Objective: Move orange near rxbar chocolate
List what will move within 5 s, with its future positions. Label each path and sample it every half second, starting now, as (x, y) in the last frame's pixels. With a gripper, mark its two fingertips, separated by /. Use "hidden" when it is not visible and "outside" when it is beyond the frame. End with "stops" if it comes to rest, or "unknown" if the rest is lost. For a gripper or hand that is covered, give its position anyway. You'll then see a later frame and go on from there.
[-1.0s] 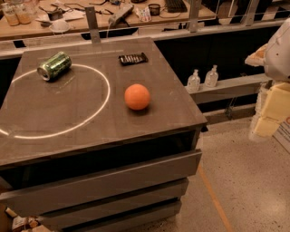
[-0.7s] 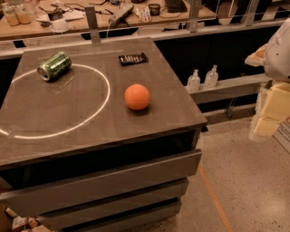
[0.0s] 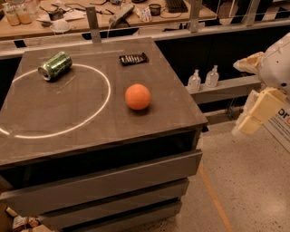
orange: (137, 97) (137, 97) (137, 97) (137, 97) (137, 97) (137, 97) (137, 97) (137, 95) (137, 92) (153, 69) (167, 51)
robot gripper: (236, 133)/(235, 65) (206, 128)/(211, 66) (201, 126)/(207, 63) (185, 121)/(195, 63) (164, 119)/(173, 67) (148, 118)/(155, 74) (138, 113)/(143, 81) (131, 108)/(135, 84) (130, 104)/(135, 81) (143, 80)/(152, 57) (156, 62)/(169, 39)

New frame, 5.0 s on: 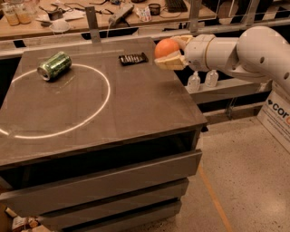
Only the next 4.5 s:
orange: (167, 51) (169, 46) (164, 43) (159, 52) (155, 56) stops
robot gripper: (156, 62)/(169, 39) (157, 55)/(170, 35) (154, 52)/(166, 34) (150, 59)/(161, 43) (146, 63)/(157, 48) (144, 66)/(160, 48) (142, 70)/(163, 47) (141, 72)/(165, 46) stops

